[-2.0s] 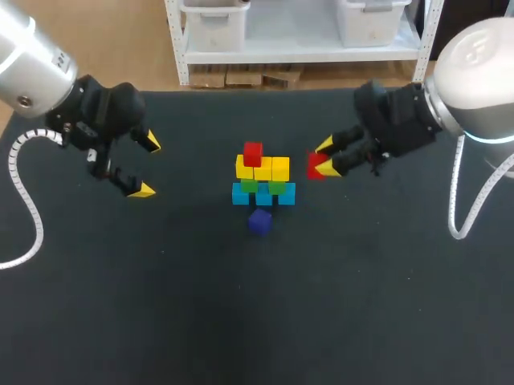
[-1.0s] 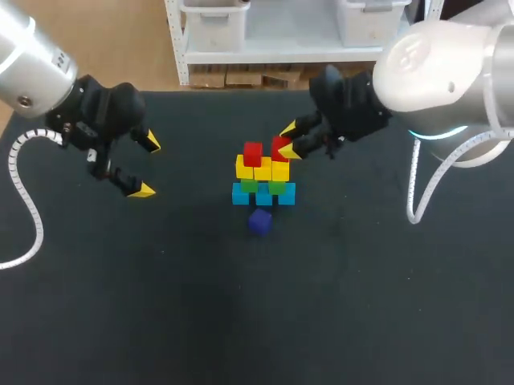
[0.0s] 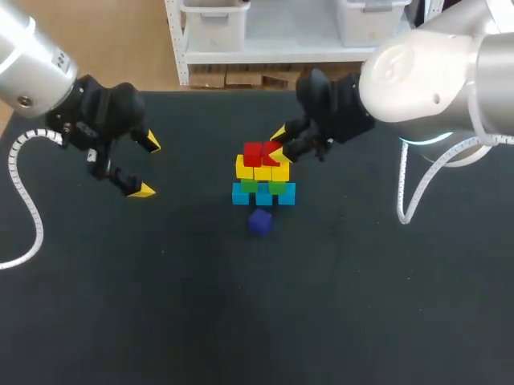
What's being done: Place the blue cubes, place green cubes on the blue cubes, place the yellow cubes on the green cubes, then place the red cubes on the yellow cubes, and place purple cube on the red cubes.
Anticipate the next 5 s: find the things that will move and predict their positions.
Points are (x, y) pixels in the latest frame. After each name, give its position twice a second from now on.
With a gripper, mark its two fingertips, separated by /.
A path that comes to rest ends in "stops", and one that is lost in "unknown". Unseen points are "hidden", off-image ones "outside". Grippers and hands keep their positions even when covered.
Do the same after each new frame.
robot's right gripper: (274, 156)/(275, 144) (274, 157)/(275, 144) (273, 158)/(274, 145) (272, 163)/(275, 141) (273, 166)/(276, 139) (274, 159)/(275, 144) (273, 158)/(274, 142) (272, 158)/(273, 142) (291, 165)/(293, 127) (334, 182)/(332, 139) (369, 182)/(364, 140)

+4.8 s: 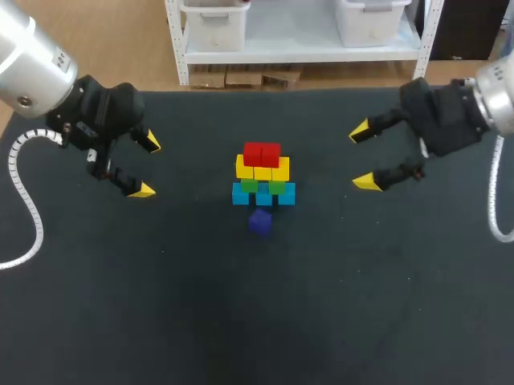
purple cube: (260, 222) (260, 222) (260, 222) (260, 222) (260, 222) (260, 222) (260, 222) (260, 222) (260, 222) (259, 222) (235, 216)
robot's left gripper: (155, 150)/(150, 191) (156, 147)/(152, 189) (193, 182)/(215, 219) (208, 207)/(242, 241) (226, 215)/(260, 247) (229, 223)/(264, 248) (234, 216)/(269, 240) (241, 214)/(275, 237) (249, 219)/(265, 230) (250, 219)/(262, 228) (232, 223)/(243, 233)
robot's right gripper: (358, 182)/(355, 140) (370, 181)/(365, 139) stops

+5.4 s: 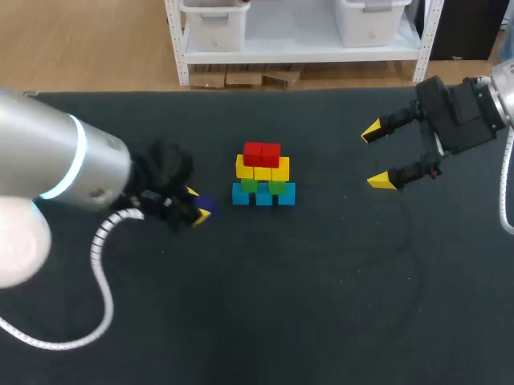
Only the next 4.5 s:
purple cube: (203, 207) (177, 164) (190, 152) (219, 138) (248, 132) (263, 140) stops
robot's left gripper: (197, 202)/(204, 215) (174, 159)/(176, 174) (188, 144)/(186, 158) (218, 130)/(216, 144) (247, 124)/(244, 137) (264, 134)/(260, 145) stops

